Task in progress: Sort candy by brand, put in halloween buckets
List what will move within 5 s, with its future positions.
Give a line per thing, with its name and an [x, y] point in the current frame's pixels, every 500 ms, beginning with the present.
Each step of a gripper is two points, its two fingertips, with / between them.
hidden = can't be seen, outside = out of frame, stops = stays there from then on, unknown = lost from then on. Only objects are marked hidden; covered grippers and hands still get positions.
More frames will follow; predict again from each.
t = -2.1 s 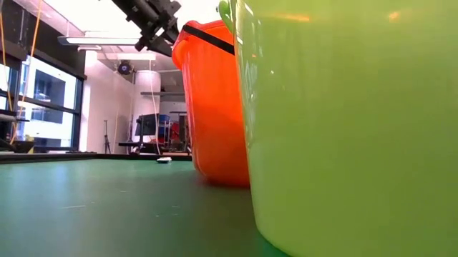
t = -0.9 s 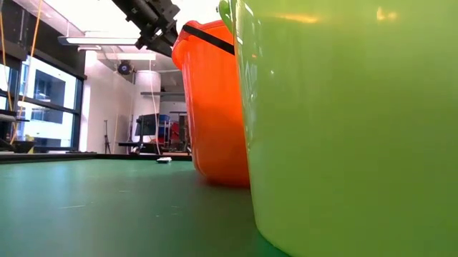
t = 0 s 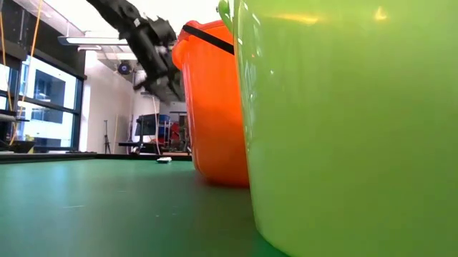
small black and white candy: [164, 160] [164, 160] [162, 160] [172, 132] hidden hidden hidden hidden hidden hidden hidden
robot's left gripper: [171, 99]/[181, 96] [164, 153]/[178, 150] [155, 161]/[170, 158] [167, 154]/[169, 153] [192, 51]/[192, 51] outside outside outside outside [199, 41]/[210, 27] [195, 51]/[207, 38]
robot's right gripper: [385, 40]/[391, 56] [378, 68]/[394, 77] [380, 102]/[396, 110] [368, 99]/[380, 107] [361, 79]/[371, 87] [335, 42]/[343, 59] [335, 44]/[343, 63] [336, 45]/[343, 63] [335, 94]/[351, 103] [344, 151]/[356, 152] [334, 163]/[347, 163]

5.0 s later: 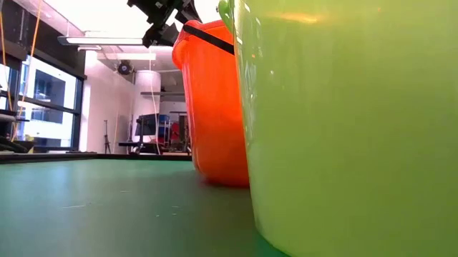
robot's left gripper: [195, 51]/[207, 38] [197, 51]/[207, 37] [197, 51]/[205, 35] [197, 51]/[205, 36] [196, 52]/[204, 37] [165, 29]/[172, 18] [164, 34]/[173, 22] [159, 40]/[164, 26] [156, 34]/[160, 19] stops
robot's right gripper: [334, 163]/[347, 163] [336, 163]/[351, 162] [337, 166]/[353, 164] [341, 171]/[355, 167] [352, 167]/[353, 167] [332, 119]/[332, 119] [313, 2]/[313, 2] outside outside outside outside

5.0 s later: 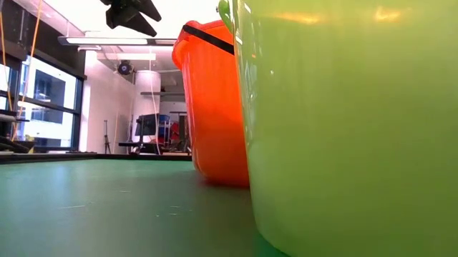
robot's left gripper: [155, 35]/[159, 21] [155, 36]/[161, 24] [153, 37]/[164, 26] [153, 44]/[165, 34] [152, 47]/[165, 38] [153, 49]/[166, 40] [153, 49]/[166, 40] [159, 44]/[168, 28] [158, 37]/[165, 21] [156, 32]/[165, 17] [156, 32]/[165, 18]
robot's right gripper: outside [304, 67]/[309, 66] [314, 140]/[316, 133] [315, 167]/[315, 158] [306, 172]/[308, 163] [306, 169]/[307, 167] [307, 147]/[307, 147] [312, 91]/[312, 91] outside outside outside

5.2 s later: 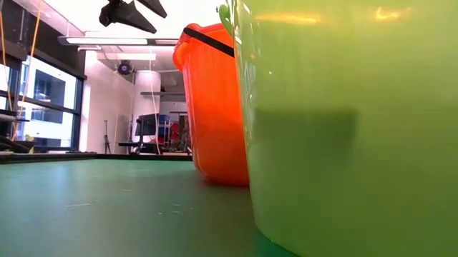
robot's left gripper: [156, 32]/[165, 18] [155, 33]/[164, 19] [153, 39]/[164, 32] [160, 65]/[173, 61] [163, 77]/[173, 76] [163, 78]/[172, 77] [163, 78]/[173, 76] [162, 78]/[173, 77] [153, 56]/[163, 53] [150, 51]/[160, 48] [150, 52]/[160, 49]
robot's right gripper: outside outside/[351, 20] [399, 134]/[400, 129] [400, 150]/[403, 143] [411, 169]/[420, 161] [410, 170]/[413, 163] [418, 177]/[419, 168] [423, 176]/[423, 175] [395, 150]/[395, 150] [385, 157]/[389, 153] [389, 160]/[402, 152]

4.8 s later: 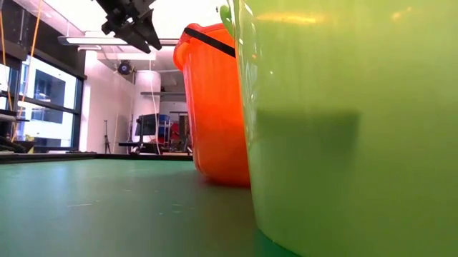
robot's right gripper: [390, 158]/[400, 150] [388, 160]/[403, 155] [398, 165]/[416, 161] [395, 178]/[415, 175] [397, 178]/[403, 178] [395, 171]/[395, 171] [374, 138]/[374, 138] [325, 88]/[325, 88] outside outside outside

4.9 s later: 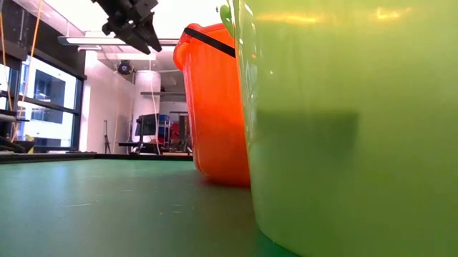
dark rectangular candy packet: [306, 151] [306, 151] [294, 144] stops
robot's left gripper: [150, 53]/[160, 51] [150, 47]/[157, 43] [140, 35]/[147, 28] [155, 21]/outside [143, 19]/[143, 18] [126, 54]/[126, 54] [123, 56]/[123, 56] [123, 56]/[123, 56] [123, 57]/[123, 56] [123, 57]/[123, 57] [117, 45]/[117, 45]
robot's right gripper: outside outside outside outside/[334, 5] [387, 8]/[387, 9] [421, 28]/[421, 28] [407, 57]/[407, 57] [373, 42]/[373, 42] [366, 59]/[366, 59] [366, 78]/[366, 78] [368, 69]/[368, 69]

